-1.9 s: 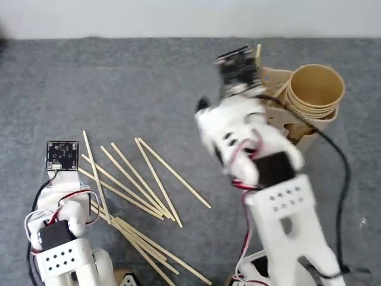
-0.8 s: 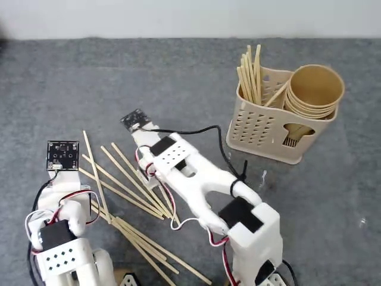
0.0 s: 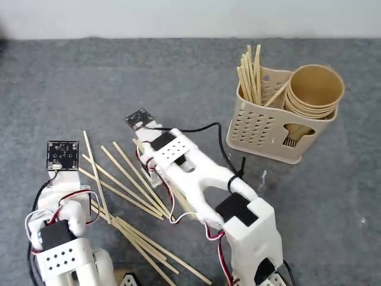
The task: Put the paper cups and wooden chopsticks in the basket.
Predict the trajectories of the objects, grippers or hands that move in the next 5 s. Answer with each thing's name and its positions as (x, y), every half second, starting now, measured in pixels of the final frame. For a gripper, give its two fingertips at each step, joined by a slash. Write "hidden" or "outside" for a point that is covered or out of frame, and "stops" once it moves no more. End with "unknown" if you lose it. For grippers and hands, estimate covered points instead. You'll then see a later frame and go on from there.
wooden chopstick: (167, 178) (177, 163) (187, 149) (229, 84) (254, 63) (266, 67) (261, 95) stops
wooden chopstick: (163, 179) (174, 165) (184, 151) (226, 84) (252, 63) (265, 67) (257, 95) stops
wooden chopstick: (144, 181) (144, 181) (144, 181) (144, 181) (144, 181) (144, 181) (144, 181) (144, 181) (144, 181) (146, 182) (152, 184)
wooden chopstick: (135, 182) (135, 182) (135, 182) (135, 182) (135, 182) (135, 182) (135, 182) (135, 182) (135, 182) (138, 183) (146, 185)
left gripper: (76, 201)/(73, 201) (76, 201)/(73, 201) (76, 201)/(73, 201) (76, 201)/(73, 201) (76, 201)/(73, 201) (75, 202)/(72, 202) (69, 202)/(66, 203) (61, 203)/(57, 204) stops
right gripper: (156, 170)/(162, 166) (167, 157)/(174, 152) (178, 143)/(186, 139) (221, 88)/(233, 85) (247, 55)/(259, 53) (258, 46)/(273, 45) (232, 88)/(257, 83) (174, 163)/(195, 151) (146, 174)/(162, 163) (131, 180)/(144, 170) (136, 177)/(146, 170)

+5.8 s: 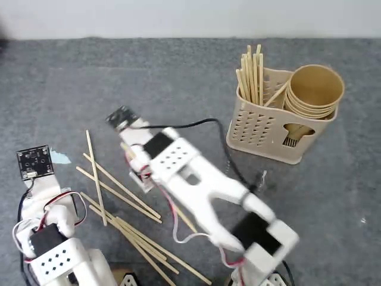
wooden chopstick: (160, 187) (211, 127) (262, 67) (274, 53) (273, 53) (276, 54) (276, 65) (275, 79) (273, 93) stops
wooden chopstick: (158, 188) (209, 128) (260, 67) (273, 53) (271, 53) (275, 54) (271, 65) (265, 79) (259, 93) stops
left gripper: (61, 203)/(57, 204) (61, 203)/(57, 204) (61, 203)/(57, 204) (61, 203)/(57, 204) (61, 203)/(57, 204) (61, 203)/(57, 204) (61, 203)/(57, 204) (61, 203)/(57, 204) (61, 203)/(57, 204) (57, 204)/(53, 206) (52, 206)/(48, 207)
right gripper: (145, 174)/(151, 170) (200, 122)/(209, 119) (255, 71)/(266, 69) (269, 50)/(279, 49) (268, 48)/(278, 46) (272, 45)/(281, 45) (257, 65)/(269, 63) (236, 91)/(253, 86) (215, 116)/(237, 110) (183, 146)/(202, 137) (149, 177)/(163, 165)

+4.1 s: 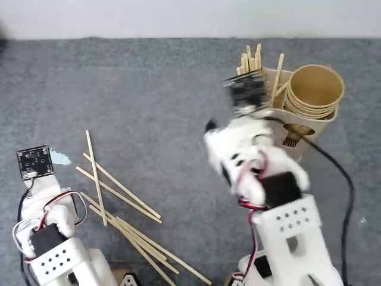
wooden chopstick: (122, 186) (122, 186) (122, 186) (125, 185) (132, 184) (142, 185) (157, 188) (156, 189) (151, 190) (159, 188) (168, 188)
wooden chopstick: (119, 195) (119, 195) (119, 195) (123, 194) (131, 190) (142, 190) (156, 195) (155, 195) (150, 194) (158, 192) (167, 191)
wooden chopstick: (96, 178) (96, 178) (96, 178) (99, 177) (104, 175) (119, 179) (147, 192) (152, 194) (152, 194) (160, 191) (165, 189)
left gripper: (61, 203)/(57, 204) (56, 205)/(52, 206) (51, 206)/(47, 208) (48, 207)/(44, 209) stops
right gripper: (211, 122)/(233, 114) (177, 152)/(194, 143) (143, 183)/(155, 171) (125, 199)/(134, 187) (133, 195)/(139, 186) (145, 192)/(152, 185) (164, 193)/(173, 184) (157, 196)/(167, 184) (143, 198)/(153, 185) (148, 185)/(154, 180) (155, 181)/(161, 176)

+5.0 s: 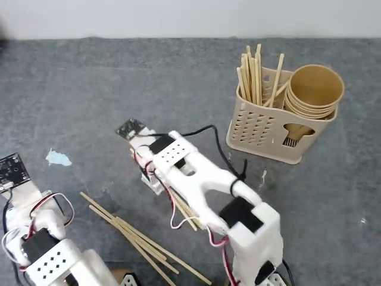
wooden chopstick: (168, 188) (168, 164) (180, 111) (213, 66) (265, 54) (278, 55) (276, 63) (270, 79) (270, 89) (270, 95) (270, 95)
wooden chopstick: (167, 191) (168, 170) (179, 117) (213, 71) (264, 59) (277, 60) (275, 68) (264, 85) (255, 100) (249, 108) (249, 108)
wooden chopstick: (165, 189) (168, 172) (192, 185) (189, 190) stops
right gripper: (155, 181)/(161, 176) (158, 161)/(166, 156) (174, 112)/(182, 107) (203, 54)/(215, 50) (259, 41)/(272, 39) (273, 45)/(285, 44) (271, 50)/(285, 48) (246, 83)/(263, 79) (201, 132)/(218, 126) (173, 164)/(189, 156) (170, 169)/(184, 162)

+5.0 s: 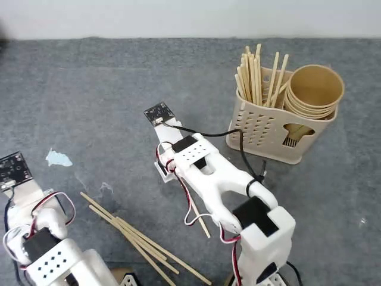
wooden chopstick: (188, 191) (186, 191) (204, 132) (253, 68) (281, 43) (272, 64) (254, 96) stops
left gripper: (49, 206)/(45, 207) (49, 206)/(45, 207) (49, 206)/(45, 207) (49, 206)/(45, 207) (49, 206)/(45, 207) (49, 206)/(45, 207) (54, 199)/(50, 201) (66, 190)/(62, 191) (75, 190)/(72, 191) (66, 187)/(63, 189) (39, 187)/(35, 189)
right gripper: (170, 169)/(184, 162) (171, 166)/(176, 163) (194, 107)/(200, 105) (254, 34)/(261, 33) (289, 3)/(297, 4) (272, 28)/(283, 28) (233, 94)/(246, 92) (209, 155)/(221, 154) (204, 175)/(212, 174) (185, 193)/(194, 190) (147, 228)/(155, 223)

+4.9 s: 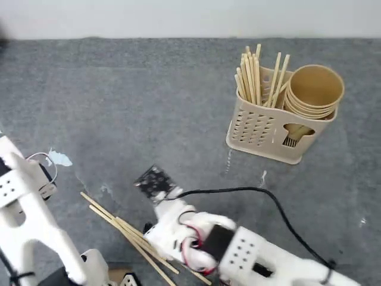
wooden chopstick: (123, 226) (123, 226) (123, 226) (123, 226) (123, 226) (122, 224) (126, 219) stops
wooden chopstick: (134, 240) (134, 240) (134, 240) (134, 240) (132, 241) (126, 246) (129, 243) stops
wooden chopstick: (164, 251) (164, 251) (164, 251) (164, 251) (163, 252) (161, 252) (168, 241) (183, 227) (208, 184) (249, 110) (283, 65)
wooden chopstick: (149, 260) (149, 262) (148, 264) (148, 265) (146, 266) (141, 270) stops
left gripper: (40, 186)/(37, 188) (33, 192)/(29, 194) (25, 198)/(22, 200) (16, 203)/(13, 206) (6, 206)/(3, 208) (6, 206)/(3, 208) (6, 205)/(3, 208) (6, 205)/(3, 207) (10, 201)/(7, 204) stops
right gripper: (148, 226)/(156, 222) (143, 235)/(152, 226) (138, 244)/(148, 230) (135, 250)/(145, 234) (136, 247)/(144, 235) (140, 237)/(144, 233) (149, 225)/(153, 221) (167, 210)/(171, 206) (193, 160)/(200, 157) (244, 86)/(252, 84) (282, 39)/(292, 37)

